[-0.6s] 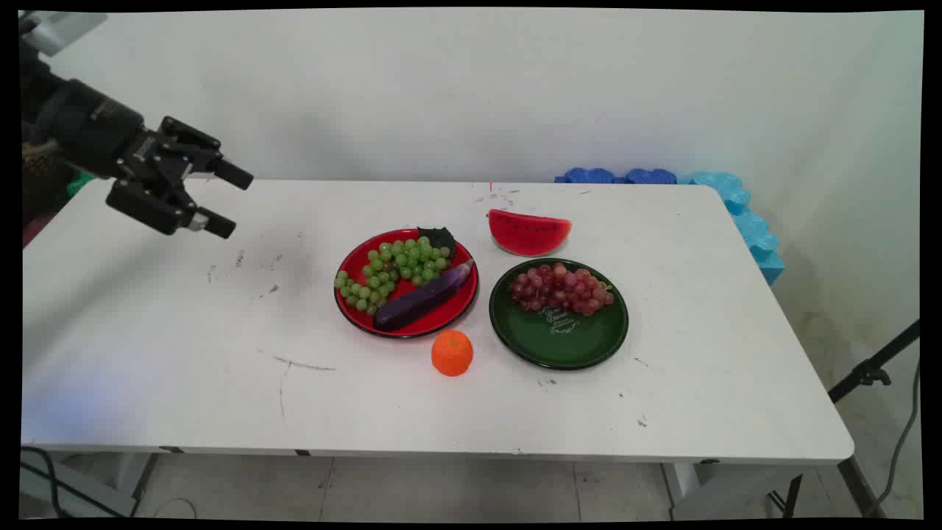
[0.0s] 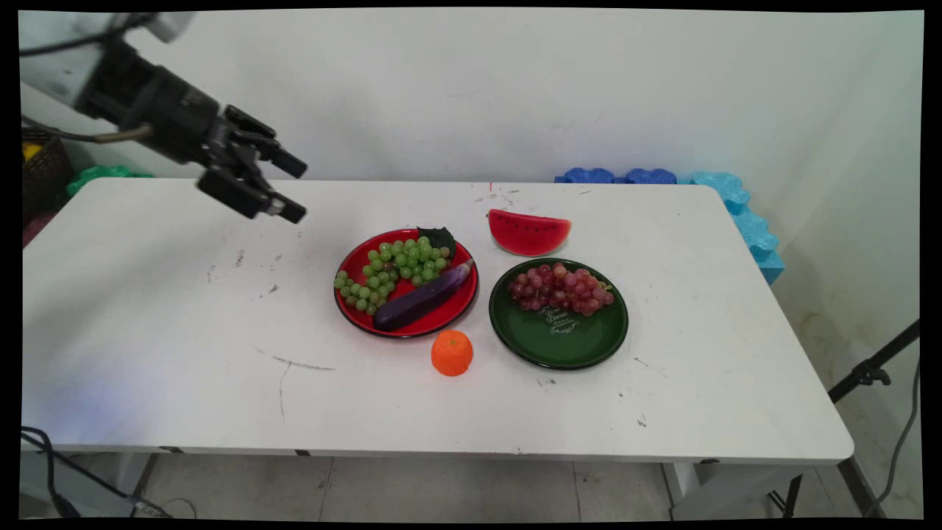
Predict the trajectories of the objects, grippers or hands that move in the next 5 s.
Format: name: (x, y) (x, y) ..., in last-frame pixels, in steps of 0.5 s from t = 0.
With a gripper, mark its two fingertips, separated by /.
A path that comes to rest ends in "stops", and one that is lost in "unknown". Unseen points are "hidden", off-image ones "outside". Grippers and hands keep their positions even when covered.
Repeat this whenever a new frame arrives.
purple eggplant: (422, 297) (422, 297) (422, 297) (422, 297) (422, 297) (423, 298) (424, 299) (429, 301) (431, 293) (443, 263) (454, 267)
black robot gripper: (303, 172)/(300, 216) (336, 206)/(339, 247) (369, 240)/(376, 277) (397, 270)/(400, 302) (409, 284)/(421, 317) (413, 294)/(431, 324) (412, 297)/(429, 325) (414, 300)/(426, 319) (417, 292)/(428, 311) (424, 262)/(436, 281) (432, 267)/(442, 286)

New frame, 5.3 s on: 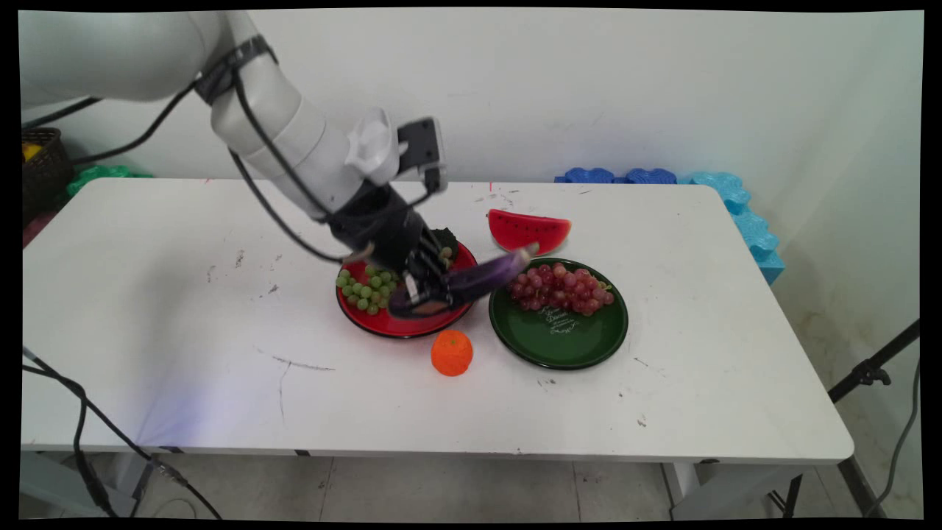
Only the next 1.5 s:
purple eggplant: (458, 287) (453, 332) (448, 369) (447, 390)
black robot gripper: (433, 289)/(440, 308) (424, 332)/(428, 352) (420, 368)/(423, 388) (419, 387)/(424, 409)

